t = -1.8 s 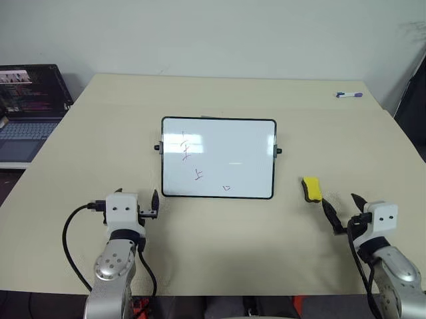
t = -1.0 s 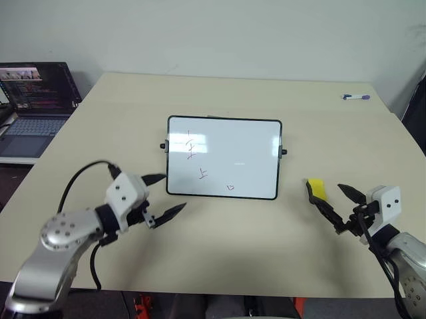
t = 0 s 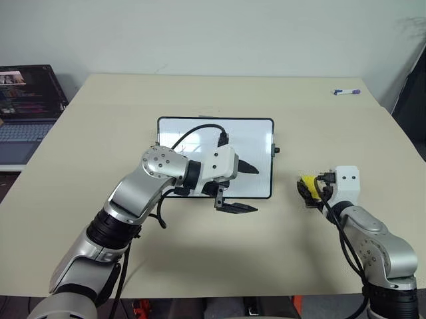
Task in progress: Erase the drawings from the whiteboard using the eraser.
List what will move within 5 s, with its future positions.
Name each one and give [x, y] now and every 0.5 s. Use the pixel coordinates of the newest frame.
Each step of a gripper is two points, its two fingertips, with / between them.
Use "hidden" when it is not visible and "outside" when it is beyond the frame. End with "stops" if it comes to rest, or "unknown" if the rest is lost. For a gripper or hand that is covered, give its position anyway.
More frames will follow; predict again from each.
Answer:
yellow and black eraser: [309, 188] [311, 185] [290, 179] [260, 165] [196, 148] [188, 147] [181, 135] [187, 126] [186, 131] [184, 142] [190, 143]
left gripper: [259, 173]/[258, 210] [254, 178]/[254, 214] [207, 184]/[217, 213] [163, 193]/[183, 215] [142, 162]/[166, 180] [144, 167]/[168, 185] [148, 171]/[170, 190] [150, 174]/[172, 193] [151, 182]/[172, 200] [149, 188]/[170, 207] [151, 190]/[171, 209]
right gripper: [298, 181]/[322, 179] [300, 178]/[318, 179] [281, 181]/[296, 174] [253, 171]/[265, 158] [194, 154]/[197, 140] [186, 153]/[188, 140] [179, 141]/[180, 128] [184, 133]/[186, 120] [184, 137]/[184, 124] [184, 148]/[183, 135] [187, 150]/[190, 135]

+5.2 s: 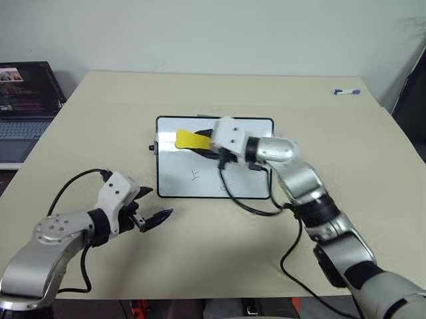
yellow and black eraser: [193, 140] [229, 174] [224, 173] [208, 170] [192, 173] [197, 185] [193, 176] [224, 187] [256, 198] [246, 176] [226, 187]
left gripper: [153, 189]/[173, 209] [151, 202]/[171, 224] [153, 198]/[173, 219] [155, 198]/[175, 218] [158, 197]/[178, 217] [159, 195]/[178, 216] [161, 192]/[180, 212] [167, 190]/[185, 211] [174, 187]/[190, 209] [181, 189]/[196, 212] [182, 188]/[196, 211]
right gripper: [188, 149]/[193, 133] [224, 182]/[230, 166] [220, 180]/[225, 165] [206, 176]/[207, 163] [190, 179]/[187, 167] [197, 190]/[193, 177] [192, 182]/[189, 168] [221, 193]/[224, 180] [251, 205]/[259, 192] [244, 183]/[244, 169] [226, 192]/[224, 179]

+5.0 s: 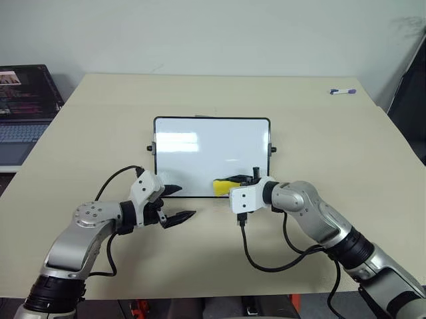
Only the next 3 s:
yellow and black eraser: [226, 187] [226, 188] [252, 151] [294, 177] [307, 184] [309, 182] [310, 183]
left gripper: [182, 188]/[196, 211] [184, 188]/[198, 211] [188, 185]/[202, 209] [236, 170]/[242, 201] [269, 176]/[268, 208] [234, 185]/[241, 209] [166, 193]/[190, 201]
right gripper: [226, 192]/[224, 179] [226, 193]/[224, 180] [248, 157]/[257, 144] [286, 178]/[303, 174] [299, 184]/[317, 181] [302, 187]/[324, 184] [304, 196]/[332, 193]

